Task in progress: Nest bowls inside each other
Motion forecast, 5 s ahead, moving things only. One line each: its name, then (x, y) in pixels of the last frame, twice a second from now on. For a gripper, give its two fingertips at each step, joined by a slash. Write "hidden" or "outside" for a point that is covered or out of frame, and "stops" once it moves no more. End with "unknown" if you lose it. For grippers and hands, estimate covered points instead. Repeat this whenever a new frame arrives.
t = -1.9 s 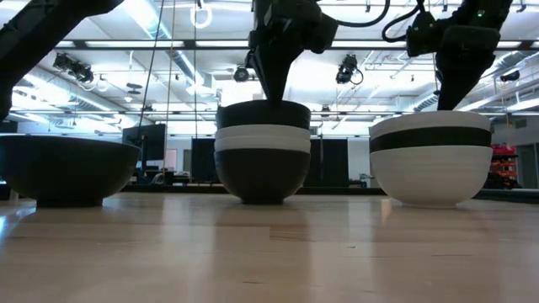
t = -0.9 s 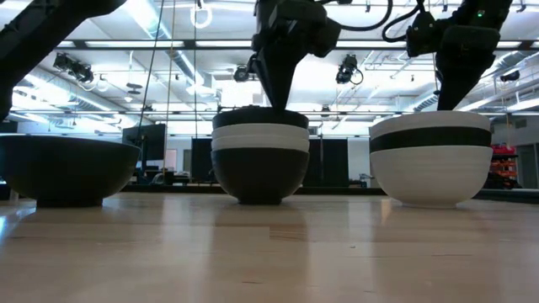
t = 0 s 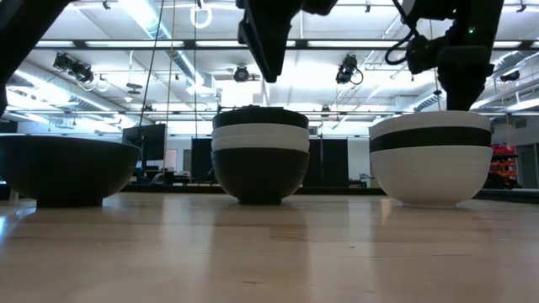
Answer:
black bowl: (260, 175) (260, 175) (260, 175) (260, 175) (260, 175) (260, 175) (260, 175) (260, 175) (260, 175) (261, 175) (272, 176)
white bowl: (260, 162) (260, 162) (260, 162) (260, 162) (260, 162) (260, 162) (260, 162) (260, 162) (260, 162) (261, 163) (272, 163)
white bowl: (260, 151) (260, 151) (260, 151) (260, 151) (260, 151) (260, 151) (260, 151) (260, 151) (260, 151) (262, 152) (273, 152)
black bowl: (260, 136) (260, 136) (260, 136) (260, 136) (260, 136) (260, 136) (260, 136) (260, 136) (260, 136) (262, 137) (273, 137)
white bowl: (431, 176) (431, 176) (442, 171) (453, 173) (465, 174) (454, 159) (399, 116) (329, 73) (291, 64) (278, 81) (280, 103)
black bowl: (430, 157) (430, 157) (442, 152) (453, 153) (465, 152) (455, 139) (403, 99) (335, 58) (297, 49) (284, 67) (283, 89)
white bowl: (430, 143) (430, 143) (443, 136) (452, 137) (464, 136) (456, 122) (406, 85) (339, 45) (302, 37) (287, 55) (285, 76)
robot's left gripper: (274, 92)/(279, 87) (281, 77)/(285, 70) (278, 73)/(282, 65) (280, 73)/(284, 66) (281, 73)/(284, 67) (281, 73)/(284, 67) (270, 64)/(272, 57) (207, 108)/(207, 106) (150, 97)/(148, 97) (103, 90)/(99, 90) (76, 83)/(70, 83)
robot's right gripper: (452, 126)/(453, 127) (455, 126)/(457, 129) (468, 160)/(470, 162) (458, 161)/(460, 165) (458, 162)/(458, 163) (449, 156)/(449, 158) (398, 97)/(399, 99) (333, 75)/(334, 76) (305, 67)/(306, 69) (292, 79)/(293, 81) (287, 117)/(288, 118)

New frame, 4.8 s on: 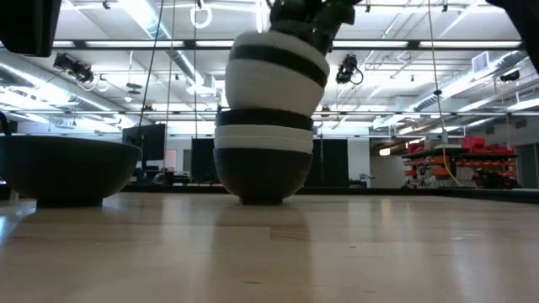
black bowl: (263, 176) (286, 176) (300, 176) (308, 176) (306, 176) (294, 176) stops
white bowl: (263, 163) (286, 163) (300, 163) (308, 163) (306, 163) (294, 164) stops
white bowl: (264, 152) (286, 152) (300, 152) (308, 152) (306, 152) (294, 153) stops
black bowl: (264, 137) (287, 137) (300, 137) (308, 137) (306, 137) (294, 139) stops
white bowl: (273, 92) (290, 119) (301, 130) (309, 129) (306, 129) (294, 130) stops
black bowl: (277, 78) (292, 104) (302, 114) (309, 113) (306, 114) (294, 115) stops
white bowl: (280, 66) (293, 92) (302, 101) (309, 101) (306, 102) (295, 104) stops
robot's left gripper: (80, 85)/(75, 84) (80, 84)/(75, 83) (80, 84)/(77, 84) (85, 84)/(82, 84) (106, 85)/(104, 85) (119, 88)/(118, 89) (146, 96)/(145, 96) (200, 112)/(202, 113) (227, 104)/(229, 104) (237, 79)/(238, 78) (121, 105)/(123, 106)
robot's right gripper: (285, 99)/(286, 100) (300, 123)/(301, 125) (316, 125)/(317, 126) (328, 126)/(328, 127) (309, 120)/(313, 125) (312, 114)/(318, 121) (320, 61)/(325, 70) (363, 64)/(364, 74) (429, 79)/(425, 89) (455, 86)/(444, 97) (461, 77)/(448, 89)

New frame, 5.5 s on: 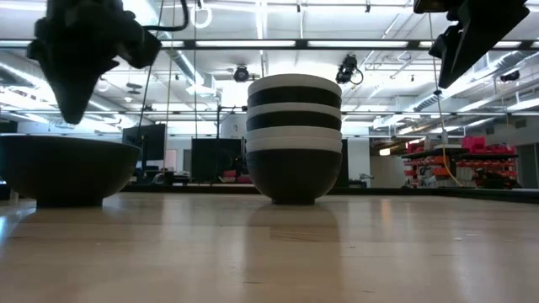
black bowl: (67, 170) (67, 170) (67, 170) (62, 170) (50, 171) (64, 143) (96, 96) (146, 57) (205, 41) (222, 40) (223, 37)
robot's left gripper: (84, 133)/(86, 133) (86, 139)/(90, 138) (88, 139)/(93, 139) (91, 139)/(96, 139) (70, 181)/(76, 182) (71, 181)/(72, 181) (116, 120)/(116, 120) (183, 47)/(184, 46) (228, 37)/(228, 37) (249, 37)/(250, 36) (249, 36)/(250, 36)
robot's right gripper: (457, 76)/(444, 88) (452, 75)/(440, 86) (448, 71)/(435, 83) (447, 71)/(434, 83) (444, 68)/(431, 81) (442, 67)/(430, 80) (438, 66)/(425, 78) (427, 70)/(417, 79) (388, 104)/(388, 104) (355, 123)/(355, 123) (332, 160)/(332, 160)

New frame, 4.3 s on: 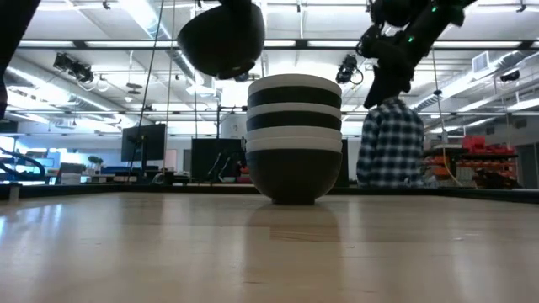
black bowl: (294, 176) (293, 176) (293, 176) (280, 175) (259, 174) (237, 173) (227, 173) (225, 173) (222, 173) (217, 173) (212, 173)
white bowl: (294, 164) (293, 164) (293, 164) (280, 163) (259, 160) (237, 158) (227, 157) (225, 157) (222, 157) (217, 157) (212, 156)
white bowl: (294, 153) (293, 153) (293, 153) (280, 151) (259, 148) (238, 145) (228, 144) (225, 144) (222, 145) (218, 144) (213, 143)
black bowl: (294, 139) (293, 139) (293, 139) (280, 136) (259, 132) (239, 128) (229, 127) (226, 127) (223, 128) (218, 127) (213, 125)
white bowl: (294, 130) (294, 130) (293, 130) (281, 127) (260, 122) (239, 117) (229, 116) (226, 116) (223, 117) (219, 116) (214, 114)
black bowl: (294, 115) (294, 115) (293, 115) (281, 111) (260, 105) (240, 98) (230, 96) (227, 97) (224, 98) (219, 97) (214, 95)
white bowl: (295, 104) (294, 104) (294, 104) (282, 99) (261, 92) (241, 85) (231, 83) (228, 84) (224, 85) (220, 83) (215, 81)
black bowl: (221, 40) (223, 38) (224, 36) (223, 32) (221, 27) (218, 22) (218, 30) (220, 46) (222, 62) (220, 62) (216, 52)
robot's left gripper: (246, 37)/(246, 37) (249, 36)/(250, 36) (249, 35)/(250, 35) (249, 25)/(249, 25) (246, 19)/(247, 19) (243, 13)/(244, 13) (245, 30)/(246, 29) (249, 64)/(250, 63) (249, 76)/(249, 76) (243, 67)/(245, 65) (240, 50)/(244, 46)
robot's right gripper: (366, 106)/(366, 106) (334, 149)/(334, 149) (317, 154)/(317, 154) (304, 158)/(304, 158) (290, 155)/(290, 155) (276, 138)/(276, 138) (275, 139)/(275, 139) (288, 157)/(288, 157) (299, 169)/(299, 169) stops

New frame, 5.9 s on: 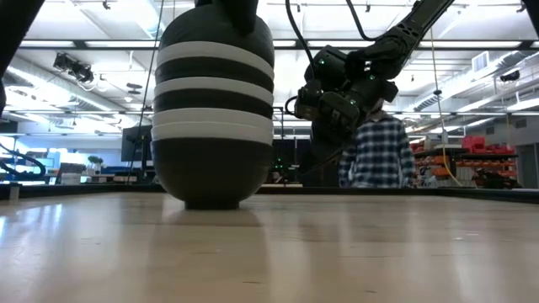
black bowl: (216, 52) (218, 51) (219, 63) (221, 66) (220, 63) (221, 58) (218, 58) (217, 59) (218, 58) (219, 55) (220, 54)
robot's left gripper: (245, 51)/(252, 44) (244, 50)/(245, 49) (243, 69)/(243, 68) (244, 71)/(246, 71) (245, 64)/(250, 60) (246, 55)/(250, 52) (242, 55)/(246, 53) (239, 58)/(244, 55) (241, 56)/(245, 53) (253, 23)/(257, 19) outside
robot's right gripper: (301, 170)/(301, 171) (301, 170)/(301, 171) (300, 169)/(300, 171) (300, 168)/(299, 170) (300, 168)/(299, 170) (300, 168)/(299, 170) (300, 168)/(299, 170) (300, 168)/(299, 170) (300, 169)/(300, 170) (302, 170)/(301, 172) (319, 187)/(319, 188)

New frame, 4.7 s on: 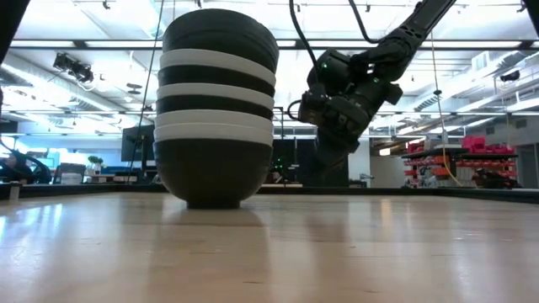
robot's left gripper: (249, 9)/(251, 6) outside outside outside outside outside outside outside outside outside outside
robot's right gripper: (307, 176)/(307, 177) (319, 187)/(319, 188) (320, 187)/(319, 187) (322, 186)/(321, 187) (323, 186)/(322, 188) (329, 186)/(327, 188) stops

